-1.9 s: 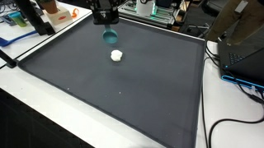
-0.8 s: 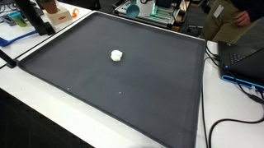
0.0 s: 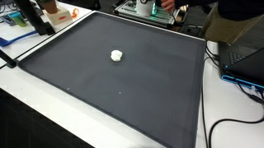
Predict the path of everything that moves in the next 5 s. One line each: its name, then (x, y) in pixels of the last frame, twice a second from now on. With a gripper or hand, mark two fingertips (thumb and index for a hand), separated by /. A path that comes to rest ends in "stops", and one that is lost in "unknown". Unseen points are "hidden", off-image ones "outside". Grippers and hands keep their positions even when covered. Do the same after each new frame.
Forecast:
teal scoop with black grip block: (160, 2) (236, 11) hidden hidden hidden hidden hidden hidden hidden hidden hidden
human hand: (162, 1)/(162, 6) (240, 10)/(239, 17) outside outside outside outside outside outside outside outside outside
gripper: outside outside outside outside outside outside (107, 5)/(125, 8) (111, 23)/(124, 27) (111, 25)/(125, 29) (112, 32)/(125, 36) (115, 38)/(129, 42)

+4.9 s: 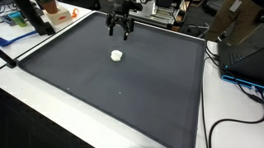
gripper: (112, 36)/(126, 40) (118, 40)/(133, 43) (117, 40)/(132, 43) (116, 40)/(131, 44) (115, 40)/(131, 44) (113, 39)/(128, 43) (114, 38)/(130, 42) (114, 39)/(131, 43) (119, 37)/(137, 41) (111, 36)/(129, 42) (111, 34)/(128, 41)

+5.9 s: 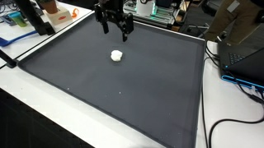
gripper: (107, 33)/(124, 40) (101, 34)/(118, 42) (100, 34)/(117, 42) (101, 31)/(118, 39) (95, 32)/(111, 40) (91, 33)/(106, 42) (91, 32)/(106, 41) (91, 29)/(107, 38) (91, 37)/(106, 46) (92, 45)/(107, 54) (93, 48)/(107, 57)

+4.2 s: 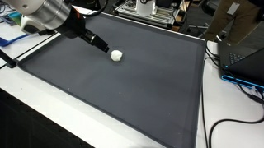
teal scoop with black grip block: hidden hidden hidden hidden hidden (252, 19) (253, 21) (253, 22) (255, 25) hidden hidden
human hand: outside outside outside outside outside (256, 17)/(253, 25) (257, 18)/(253, 26) (257, 19)/(254, 27) (259, 21)/(256, 29) outside outside
gripper: (91, 41)/(106, 50) (93, 47)/(107, 56) (94, 48)/(107, 57) (94, 49)/(108, 58) (78, 40)/(93, 49) (78, 32)/(92, 40) (78, 32)/(92, 40) (78, 36)/(92, 43) (77, 29)/(89, 35) (77, 27)/(87, 30) (77, 29)/(88, 33)

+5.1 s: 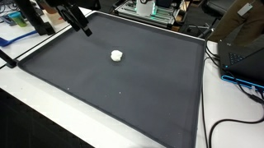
teal scoop with black grip block: hidden hidden hidden hidden (252, 26) (246, 23) (235, 17) (217, 13) (185, 9) (169, 4) (166, 1)
human hand: outside outside outside outside (259, 23)/(257, 29) (252, 21)/(249, 27) (240, 17)/(237, 23) (221, 13)/(218, 19) (180, 5)/(179, 10) (163, 1)/(165, 5) (161, 0)/(166, 3)
gripper: (78, 30)/(90, 35) (81, 29)/(91, 31) (94, 24)/(107, 23) (96, 21)/(109, 20) (104, 17)/(119, 20) outside/(129, 1) outside outside outside outside outside

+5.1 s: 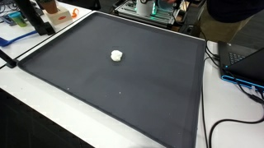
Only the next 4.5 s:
teal scoop with black grip block: (166, 1) (162, 1) (160, 1) (159, 1) (156, 0) (146, 1) (131, 1) (127, 4) (117, 22) (113, 34)
human hand: (163, 0)/(167, 2) (158, 1)/(162, 4) (157, 0)/(162, 2) (198, 2)/(200, 5) (230, 9)/(230, 13) outside outside (247, 18)/(247, 22) (250, 17)/(251, 21) (247, 16)/(248, 21)
gripper: outside outside outside outside outside outside outside outside (110, 11)/(121, 14) (106, 26)/(116, 29)

